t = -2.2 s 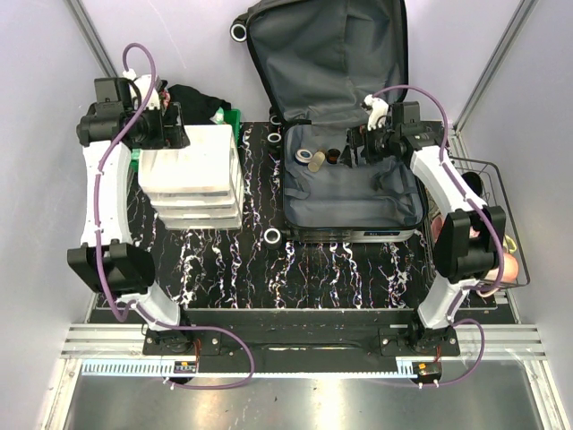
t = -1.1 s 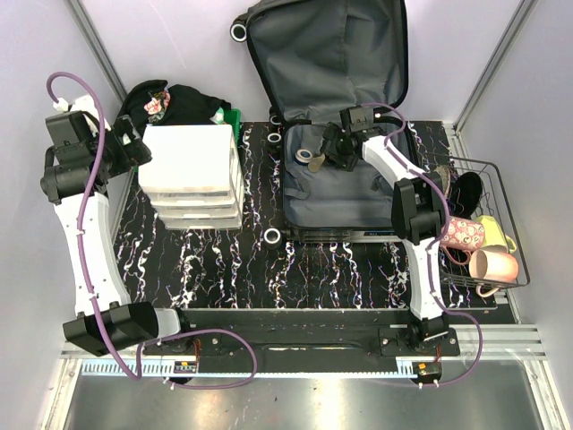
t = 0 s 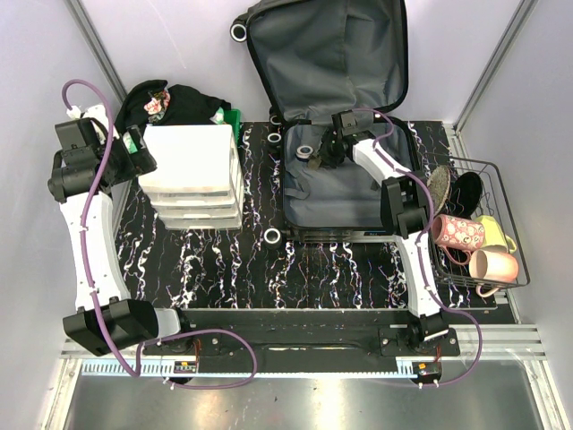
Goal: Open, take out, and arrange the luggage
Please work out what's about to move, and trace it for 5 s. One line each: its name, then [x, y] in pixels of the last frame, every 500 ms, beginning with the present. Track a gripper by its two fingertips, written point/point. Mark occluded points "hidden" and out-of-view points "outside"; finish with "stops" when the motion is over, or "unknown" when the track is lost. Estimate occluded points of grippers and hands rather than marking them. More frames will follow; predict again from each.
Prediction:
beige bottle with clear cap: [316, 159] [323, 161] [300, 118] [265, 132] [254, 133] [237, 126] [204, 124] [190, 127] stops
robot's left gripper: [121, 173]/[154, 161] [143, 152]/[172, 148] [201, 126]/[220, 131] [247, 121]/[262, 131] [259, 124]/[265, 128] [251, 117]/[257, 121] [194, 106]/[205, 108] [190, 113]/[200, 116] [190, 119]/[204, 122] [182, 119]/[210, 124] [169, 105]/[201, 115]
robot's right gripper: [312, 159]/[320, 165] [318, 165]/[326, 167] [302, 138]/[307, 132] [267, 152]/[271, 141] [256, 155]/[260, 144] [257, 154]/[271, 129] [313, 134]/[335, 121] [334, 144]/[356, 138] [332, 141]/[355, 138] [332, 151]/[354, 148] [328, 158]/[347, 153]

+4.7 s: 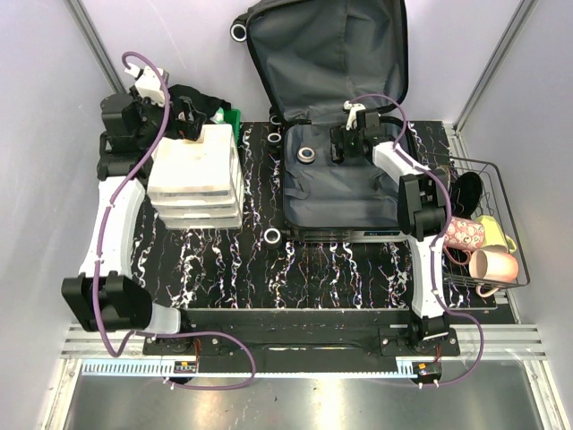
small dark jar with black lid: [338, 156] [338, 156] [324, 126] [300, 100] [283, 121] [282, 123] [282, 130] [282, 138] [284, 140] [282, 142] [280, 147]
robot's left gripper: [173, 108]/[204, 115] [172, 111]/[203, 123] [200, 103]/[227, 125] [256, 110]/[279, 143] [275, 112]/[296, 143] [278, 116]/[290, 133] [276, 126]/[286, 143] [276, 134]/[285, 151] [279, 138]/[287, 155] [278, 139]/[286, 155] [253, 129]/[272, 165]
robot's right gripper: [331, 154]/[353, 150] [332, 158]/[342, 155] [320, 130]/[328, 131] [303, 99]/[302, 102] [288, 124]/[285, 125] [286, 124]/[283, 125] [292, 128]/[294, 127] [283, 151]/[294, 133] [277, 148]/[293, 128] [281, 149]/[285, 144] [294, 139]/[299, 135]

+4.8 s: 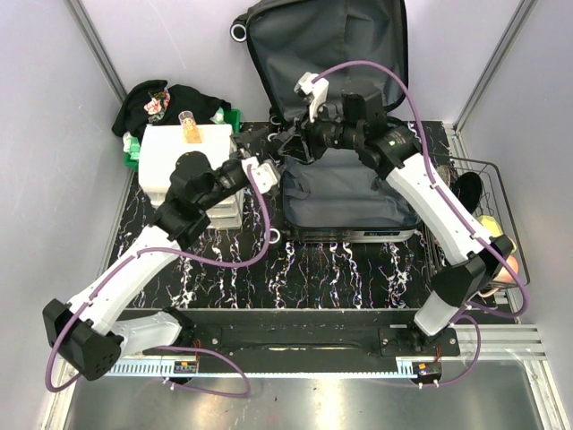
small dark jar with black lid: [278, 146] [284, 150] [280, 158] [276, 166] [252, 158] hidden hidden [167, 157] stops
robot's left gripper: [268, 130]/[285, 163] [264, 143]/[276, 179] [275, 149]/[284, 183] [282, 154]/[287, 175] [252, 147]/[262, 164] [145, 153]/[162, 152] [149, 151]/[164, 149] [157, 148]/[172, 146] [154, 142]/[175, 140] [133, 121]/[162, 118] [118, 113]/[157, 111]
robot's right gripper: [282, 148]/[288, 142] [289, 155]/[290, 152] [281, 168]/[280, 166] [278, 170]/[278, 169] [285, 151]/[291, 146] [293, 138]/[302, 133] [293, 139]/[304, 134] [294, 140]/[305, 135] [294, 141]/[305, 136] [297, 140]/[314, 132] [301, 165]/[321, 156]

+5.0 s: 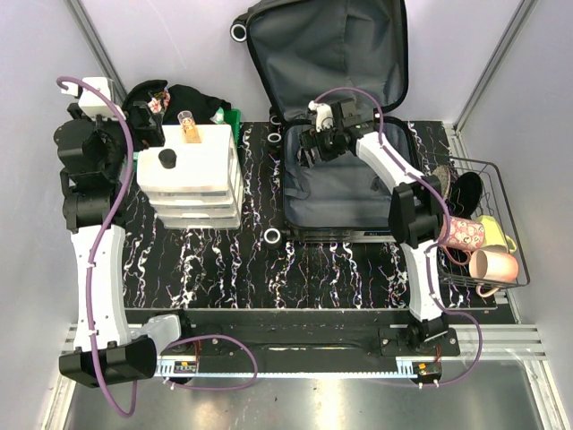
round blue jar: [306, 155] [306, 155] [306, 155] [311, 149] [321, 134] [314, 162] [298, 196] [296, 200] [294, 183] [288, 166] [288, 166]
robot's left gripper: [119, 114]/[158, 113] [120, 122]/[160, 124] [124, 126]/[163, 127] [132, 126]/[169, 129] [176, 111]/[204, 136] [252, 150]/[258, 187] [289, 176]/[288, 209] [292, 191]/[292, 203] [281, 175]/[284, 184] [283, 171]/[284, 177] [283, 171]/[283, 177]
robot's right gripper: [301, 165]/[321, 157] [300, 158]/[320, 150] [300, 162]/[320, 154] [304, 158]/[317, 153] [313, 137]/[327, 131] [306, 164]/[310, 157] [291, 204]/[291, 196] [290, 207]/[289, 199] [311, 177]/[316, 162] [304, 160]/[309, 140] [293, 177]/[291, 154]

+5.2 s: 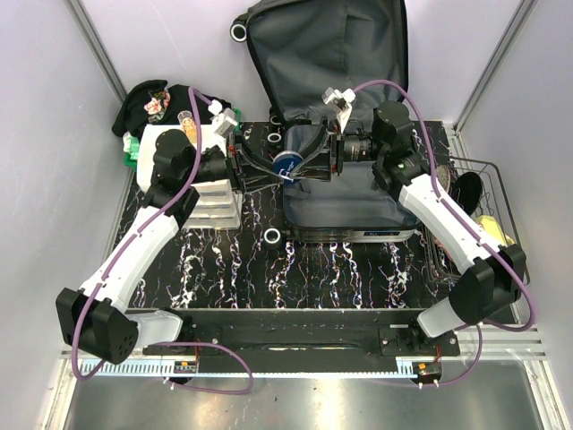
round blue jar: [287, 167] [284, 160] [279, 165] [277, 166] [277, 166] [262, 167] [185, 174] [159, 176] [158, 173] [162, 167] [162, 167]
robot's left gripper: [283, 171]/[284, 177] [257, 148]/[273, 180] [269, 150]/[278, 189] [275, 148]/[283, 180] [277, 151]/[284, 179] [268, 153]/[278, 180] [161, 168]/[184, 176] [145, 178]/[168, 178] [148, 171]/[169, 170] [152, 165]/[174, 164] [143, 163]/[171, 162]
robot's right gripper: [290, 173]/[289, 164] [286, 162]/[286, 160] [281, 167]/[281, 166] [279, 170]/[279, 169] [279, 170]/[279, 169] [281, 163]/[279, 160] [302, 135]/[305, 133] [302, 138]/[304, 136] [303, 143]/[306, 142] stops

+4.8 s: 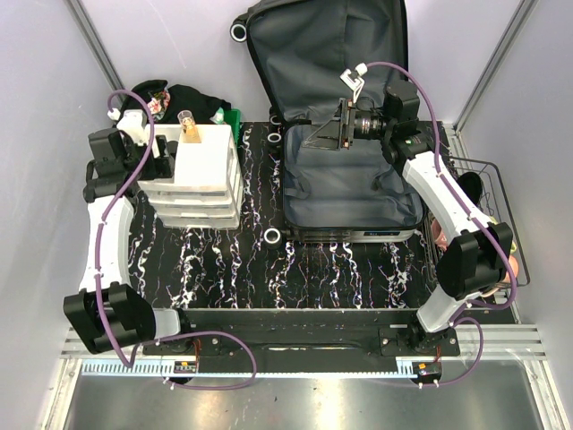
beige bottle with clear cap: [189, 127] [189, 127] [189, 127] hidden [189, 127] [188, 128] [184, 130] [159, 146] [137, 152] stops
round blue jar: [162, 167] [162, 167] hidden [162, 167] [162, 167] [162, 167] [158, 170] [133, 188] [110, 193] [107, 187] hidden
white plastic drawer unit: [191, 176] [191, 176] [191, 176] [191, 176] [191, 176] [190, 177] [186, 179] [165, 195] [145, 200] [143, 196] [142, 196]
robot's left gripper: [144, 162]/[173, 162] [138, 144]/[169, 148] [208, 153]/[233, 175] [195, 143]/[222, 150] [163, 151]/[176, 152] [175, 150]/[179, 150] [176, 154]/[176, 154] [144, 177]/[144, 177] [124, 175]/[124, 175] [100, 167]/[132, 168] [101, 115]/[140, 117]
robot's right gripper: [303, 143]/[306, 142] [305, 153]/[310, 150] [314, 165]/[324, 160] [319, 170]/[332, 164] [320, 172]/[333, 165] [320, 172]/[333, 165] [319, 171]/[332, 165] [318, 168]/[331, 163] [317, 169]/[329, 164] [319, 168]/[332, 162] [326, 161]/[341, 156]

